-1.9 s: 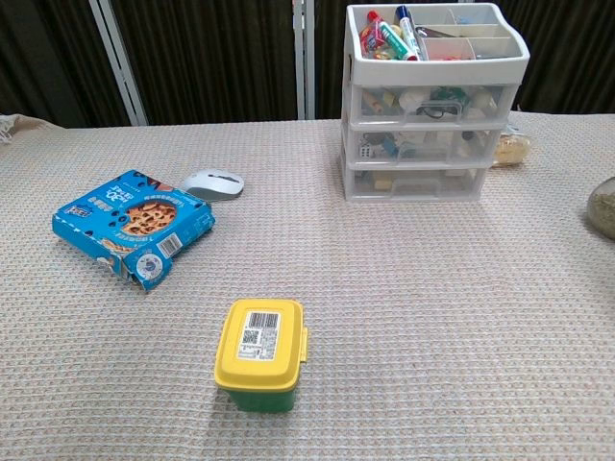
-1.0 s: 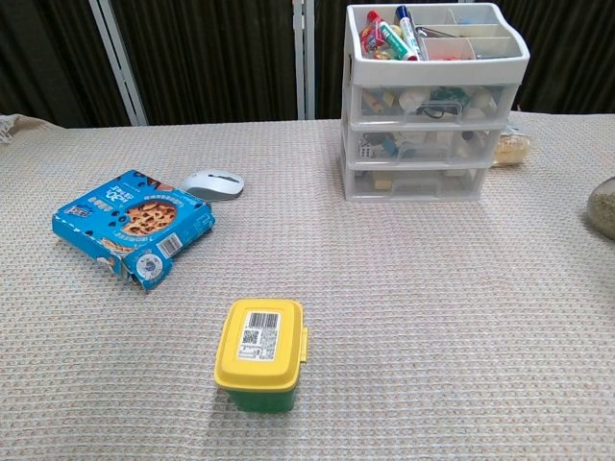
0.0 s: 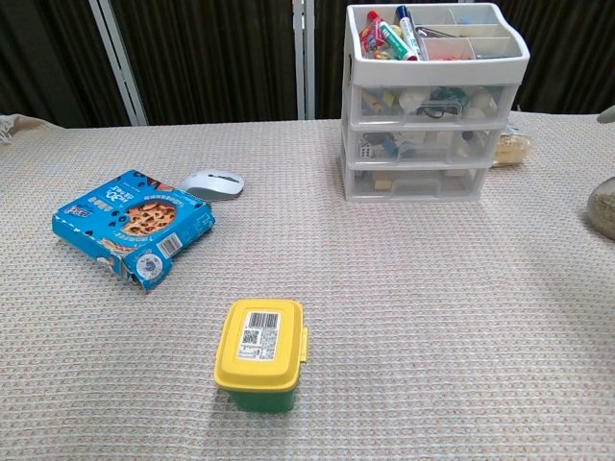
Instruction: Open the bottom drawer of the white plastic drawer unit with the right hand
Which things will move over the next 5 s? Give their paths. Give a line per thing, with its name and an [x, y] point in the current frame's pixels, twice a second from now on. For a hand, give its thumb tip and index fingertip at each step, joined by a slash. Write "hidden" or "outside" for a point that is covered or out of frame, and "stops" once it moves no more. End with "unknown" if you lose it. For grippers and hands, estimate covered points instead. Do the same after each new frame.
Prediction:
clear plastic drawer with a die: [422, 135] [422, 135] [422, 135] [422, 135] [422, 135] [422, 135] [421, 135] [418, 137] [419, 143] [420, 157] [421, 163]
small white bottle: [430, 140] [430, 140] [430, 140] hidden hidden hidden hidden hidden [432, 148] [432, 160] [435, 166]
black five-fingered robot hand: [598, 119]/[613, 134] [469, 155]/[488, 161] [428, 165]/[439, 161] [411, 155]/[411, 149] [403, 153]/[402, 151] [402, 154]/[403, 155] [399, 155]/[401, 155] [396, 158]/[398, 157] [398, 163]/[401, 165] [398, 179]/[404, 180] [405, 178]/[418, 181]

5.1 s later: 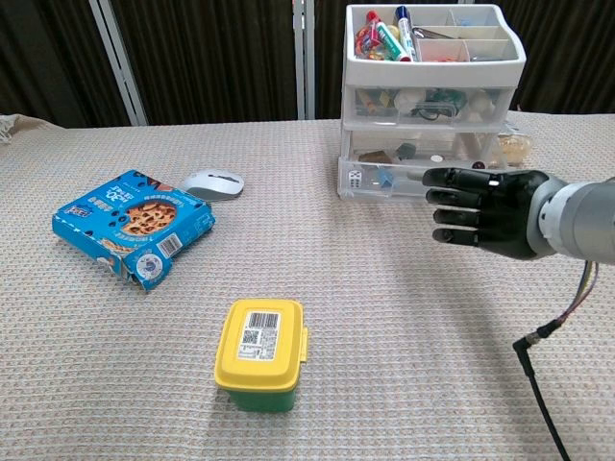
clear plastic drawer with a die: [421, 164] [421, 164] [421, 164] [421, 164] [419, 164] [413, 165] [409, 164] [410, 167] [410, 167] [411, 178] [411, 185]
small white bottle: [435, 166] [435, 166] [435, 166] [435, 166] [433, 166] [428, 167] [423, 166] [424, 169] [424, 169] [426, 182] [424, 191]
black five-fingered robot hand: [407, 176]/[423, 180] [466, 140]/[469, 172] [548, 127]/[576, 188] [531, 138]/[555, 184] [511, 153]/[530, 189] [500, 161]/[513, 195] [492, 155]/[507, 185] [481, 136]/[498, 177] [469, 170]/[485, 198] [471, 194]/[484, 210] [463, 184]/[483, 213]

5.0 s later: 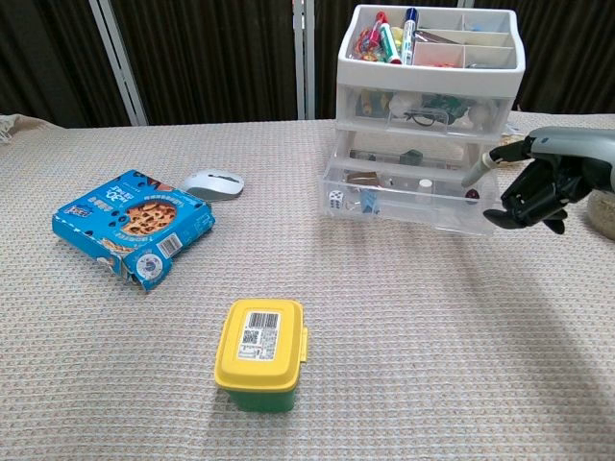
small white bottle: [424, 191] [425, 192] [425, 192] [425, 192] [425, 192] [425, 192] [424, 193] [423, 189] [444, 155] [524, 129] hidden
black five-fingered robot hand: [463, 184]/[483, 213] [454, 134]/[468, 183] [451, 142]/[452, 173] [431, 161]/[436, 189] [420, 170]/[425, 191] [422, 180]/[426, 193] [423, 184]/[425, 194] [422, 180]/[422, 192] [439, 146]/[440, 158] [527, 116]/[527, 131] outside

